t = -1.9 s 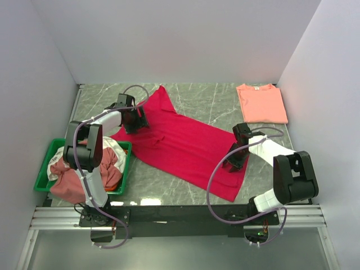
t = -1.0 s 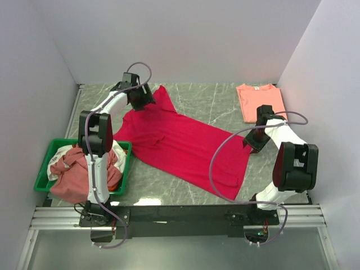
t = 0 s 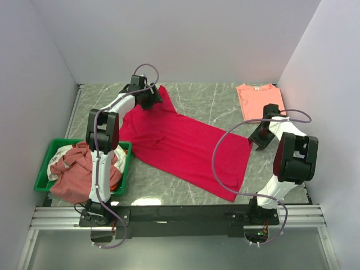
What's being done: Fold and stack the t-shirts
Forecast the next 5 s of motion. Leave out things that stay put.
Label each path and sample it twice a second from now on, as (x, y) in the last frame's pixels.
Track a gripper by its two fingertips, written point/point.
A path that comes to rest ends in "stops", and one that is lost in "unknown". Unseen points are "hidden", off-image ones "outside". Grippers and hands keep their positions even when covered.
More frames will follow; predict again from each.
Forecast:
robot's left gripper: (153, 108)/(163, 102) (156, 100)/(165, 94) (159, 96)/(166, 89) (160, 88)/(166, 81) (161, 91)/(166, 84) (163, 91)/(166, 88) (164, 91)/(164, 91) (156, 89)/(156, 89) (148, 93)/(148, 93) (138, 91)/(138, 91) (134, 104)/(134, 104)
robot's right gripper: (251, 145)/(256, 149) (252, 145)/(257, 150) (251, 143)/(256, 146) (250, 142)/(255, 146) (250, 142)/(253, 145) (250, 142)/(252, 144) (251, 143)/(251, 143) (251, 143)/(251, 143) (249, 142)/(249, 142) (245, 149)/(245, 149) (246, 156)/(246, 156)

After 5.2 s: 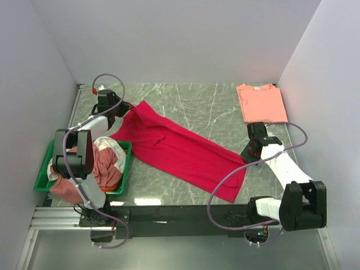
red t-shirt: (180, 151) (179, 152) (179, 154) (180, 154) (180, 153) (183, 148) (187, 142) stops
robot's left gripper: (131, 106)/(131, 106) (126, 112)/(126, 112) (123, 118)/(123, 118) (120, 122)/(123, 119) (139, 120)/(143, 117) (151, 117)/(155, 114) (161, 108)/(166, 105) (155, 105)/(161, 102) (150, 130)/(156, 127) (152, 126)/(158, 123) (157, 120)/(157, 120)
robot's right gripper: (245, 161)/(245, 161) (243, 164)/(243, 164) (239, 169)/(243, 172) (236, 160)/(243, 165) (227, 162)/(233, 166) (231, 157)/(236, 161) (237, 149)/(242, 153) (236, 142)/(241, 146) (230, 146)/(236, 150) (232, 148)/(237, 153) (232, 150)/(237, 154)

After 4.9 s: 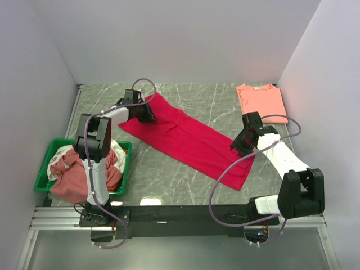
robot's left gripper: (156, 120)/(157, 120) (150, 118)/(150, 118) (151, 114)/(152, 113) (153, 110)/(154, 109) (155, 110)/(156, 108) (148, 112)/(153, 107) (145, 118)/(151, 114) (149, 121)/(154, 118) (150, 121)/(155, 118) (153, 122)/(155, 121) (151, 122)/(152, 122)

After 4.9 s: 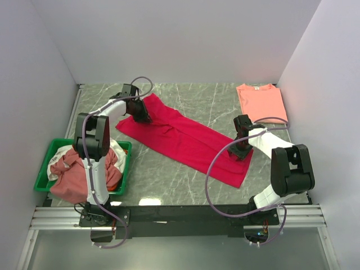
robot's left gripper: (151, 122)/(152, 122) (149, 124)/(153, 122) (140, 119)/(144, 116) (148, 127)/(153, 124) (150, 128)/(155, 126) (152, 127)/(154, 126) (154, 125)/(154, 125) (154, 126)/(154, 126) (155, 122)/(155, 122) (155, 126)/(155, 126) (156, 128)/(161, 125)

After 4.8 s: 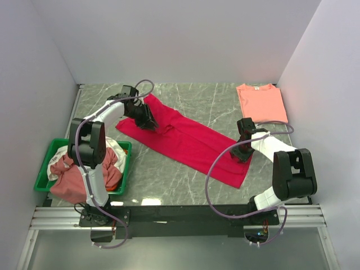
robot's left gripper: (156, 129)/(159, 127) (145, 110)/(150, 106) (134, 119)/(140, 115) (128, 121)/(135, 118) (127, 119)/(133, 117) (130, 122)/(135, 120) (132, 121)/(132, 121) (130, 116)/(130, 116) (129, 126)/(129, 126) (127, 132)/(130, 131) (140, 124)/(147, 123)

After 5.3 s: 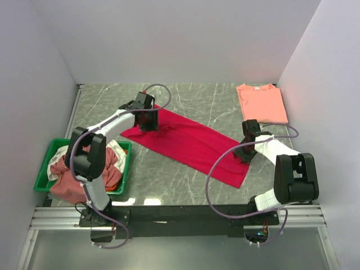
red t-shirt: (183, 142) (183, 142) (183, 142) (183, 142) (183, 142) (183, 142) (183, 142) (183, 142) (184, 142) (186, 139) (187, 136)
robot's left gripper: (151, 131)/(158, 130) (155, 135)/(161, 134) (154, 136)/(158, 136) (156, 137)/(156, 137) (157, 134)/(157, 134) (158, 134)/(158, 134) (160, 135)/(160, 135) (157, 131)/(166, 129) (146, 129)/(154, 125) (148, 125)/(156, 121) (153, 114)/(160, 111)
robot's right gripper: (236, 157)/(241, 162) (236, 157)/(241, 162) (236, 157)/(241, 162) (236, 157)/(241, 162) (236, 157)/(241, 162) (236, 157)/(241, 162) (236, 157)/(241, 162) (239, 160)/(244, 164) (234, 151)/(240, 154) (231, 154)/(235, 157) (224, 161)/(228, 164)

